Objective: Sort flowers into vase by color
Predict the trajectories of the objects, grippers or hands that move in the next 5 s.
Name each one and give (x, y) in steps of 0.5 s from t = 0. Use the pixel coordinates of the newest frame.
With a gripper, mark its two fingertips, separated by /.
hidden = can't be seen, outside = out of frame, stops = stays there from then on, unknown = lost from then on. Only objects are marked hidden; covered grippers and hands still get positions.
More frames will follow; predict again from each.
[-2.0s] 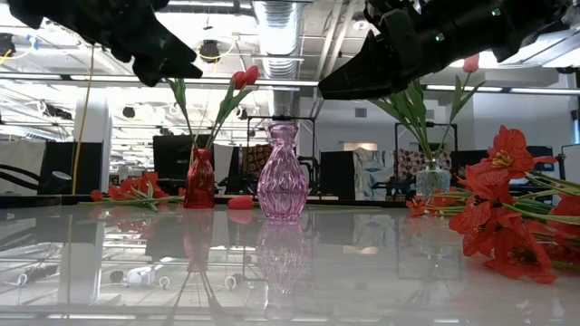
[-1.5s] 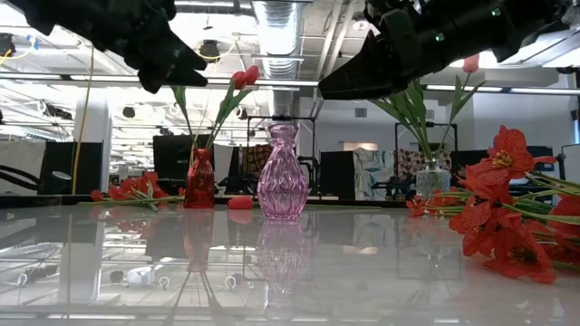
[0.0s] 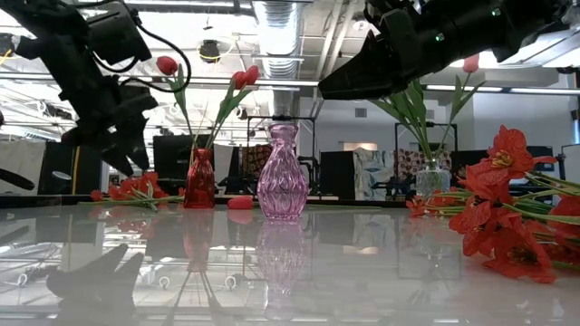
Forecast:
red tulip: (152, 200) (152, 200) (157, 200) (166, 186) (161, 127) (161, 30) hidden (199, 20) (240, 39) (253, 56) (261, 67)
red glass vase: (199, 179) (199, 179) (202, 179) (214, 179) (224, 179) stops
red tulip: (185, 113) (185, 113) (188, 113) (200, 113) (208, 111) stops
red tulip: (217, 122) (217, 122) (219, 122) (230, 121) (239, 120) stops
red tulip: (224, 118) (224, 118) (226, 118) (236, 117) (246, 116) stops
robot's left gripper: (132, 173)/(146, 169) (134, 198)/(147, 199) (134, 209)/(143, 211) (142, 186)/(142, 186) (140, 138)/(140, 138) (140, 58)/(140, 58) outside (206, 27)/(206, 27) (240, 72)/(240, 72) (250, 91)/(250, 91) (251, 97)/(251, 97)

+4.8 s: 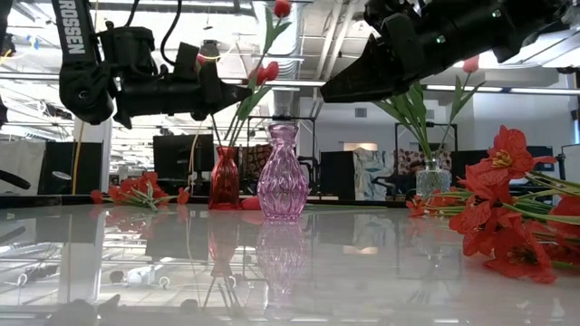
red tulip: (260, 65) (262, 70) (263, 80) (268, 94) (269, 99) (270, 99) (271, 97) (269, 95) (270, 93) (263, 95) (252, 100)
robot's left gripper: (251, 92)/(251, 92) (250, 98)/(250, 98) (252, 110)/(252, 110) (255, 122)/(255, 122) (253, 124)/(255, 124) (254, 120)/(259, 121) (253, 121)/(262, 126) (260, 110)/(267, 115) (267, 110)/(273, 113) (261, 117)/(261, 117) (245, 128)/(245, 128)

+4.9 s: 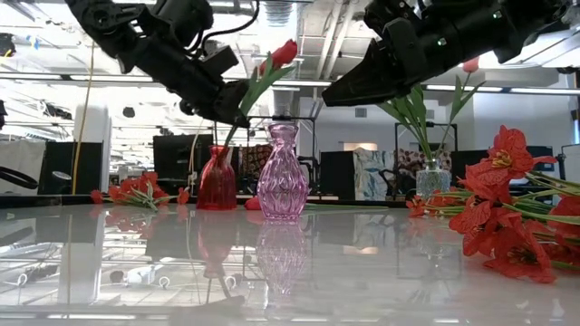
pink glass vase: (283, 174) (283, 174) (283, 174) (283, 174) (283, 174) (283, 174) (283, 174) (283, 174) (287, 175) (292, 177) (294, 178)
robot's left gripper: (248, 126)/(248, 126) (245, 131)/(249, 131) (233, 116)/(241, 116) (204, 118)/(206, 113) (184, 121)/(182, 112) (205, 159)/(198, 155) (223, 183)/(213, 180) (280, 194)/(281, 201) (291, 194)/(294, 202) (296, 176)/(299, 181) (256, 164)/(257, 170)

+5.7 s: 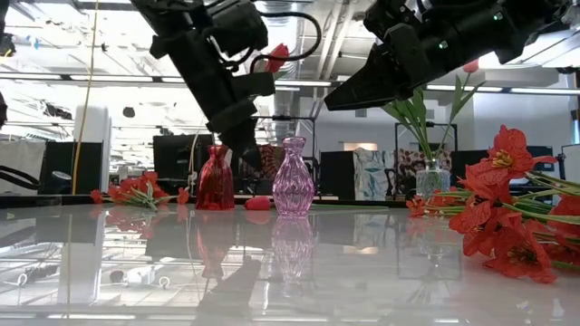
red tulip: (248, 101) (249, 109) (251, 113) (254, 116) (252, 116) (239, 115) (228, 114) (226, 115) (217, 118) stops
red glass vase: (216, 178) (224, 179) (227, 179) (230, 179) (230, 180) (230, 180) (231, 180) (229, 180) (221, 180) stops
pink glass vase: (294, 178) (294, 178) (294, 178) (296, 178) (299, 178) (299, 178) (299, 178) (303, 178) (317, 178) stops
red tulip: (210, 116) (210, 116) (212, 116) (218, 116) (215, 116) (214, 114) (213, 113) (209, 111) (199, 109) stops
red tulip: (237, 114) (243, 117) (245, 119) (248, 120) (247, 120) (238, 121) (231, 122) (228, 122) (220, 123) stops
red tulip: (242, 109) (246, 113) (250, 117) (252, 119) (251, 120) (244, 121) (237, 121) (235, 121) (228, 121) stops
robot's left gripper: (257, 164)/(260, 169) (265, 172)/(268, 179) (271, 174)/(274, 182) (280, 175)/(282, 184) (284, 169)/(286, 178) (276, 174)/(279, 181) (276, 176)/(281, 181) (280, 183)/(284, 189) (295, 182)/(300, 190) (288, 189)/(294, 193) (284, 205)/(288, 210)
robot's right gripper: (325, 103)/(328, 108) (326, 103)/(328, 108) (328, 108)/(330, 112) (328, 107)/(330, 112) (328, 108)/(330, 112) (328, 108)/(330, 112) (328, 108)/(330, 112) (329, 110)/(331, 113) (330, 113)/(332, 116) stops

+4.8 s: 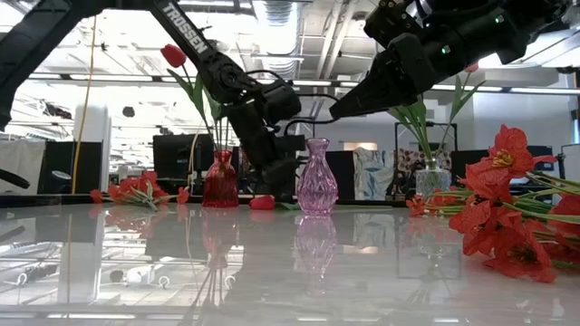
red tulip: (312, 206) (314, 207) (310, 162) (262, 107) (229, 77) (206, 65) (201, 50) (224, 41) (244, 59) (247, 64) (252, 72)
robot's left gripper: (285, 204)/(290, 208) (287, 207)/(287, 207) (283, 158)/(283, 158) (247, 94)/(247, 94) (180, 46)/(180, 46) (157, 16)/(157, 16) (144, 43)/(144, 43) (176, 34)/(176, 34) (188, 55)/(188, 55) (189, 55)/(189, 55) (194, 58)/(188, 56)
robot's right gripper: (331, 113)/(332, 116) (333, 117)/(334, 119) (333, 117)/(334, 119) (333, 118)/(334, 120) (329, 110)/(331, 113) (314, 70)/(313, 82) outside/(306, 2) (290, 10)/(288, 32) (272, 56)/(271, 71) (274, 73)/(274, 76) (279, 80)/(279, 80)

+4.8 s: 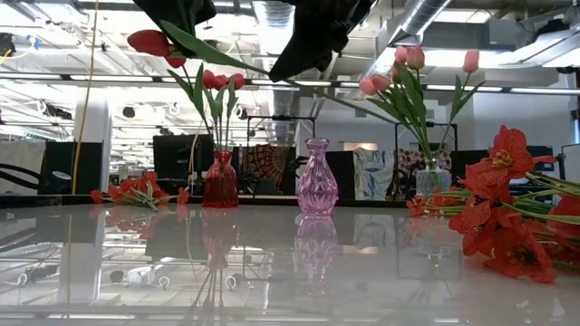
red tulip: (250, 68) (254, 78) hidden (308, 0) (308, 0) (308, 0) (307, 0) (306, 0) hidden (255, 18) (246, 45)
robot's left gripper: (191, 56)/(191, 56) (200, 35)/(187, 28) outside outside outside outside outside outside outside (256, 22)/(256, 22) (245, 49)/(245, 49)
robot's right gripper: (275, 76)/(275, 77) (288, 86)/(288, 86) outside outside outside outside outside outside outside outside/(338, 19) (347, 8)/(340, 32)

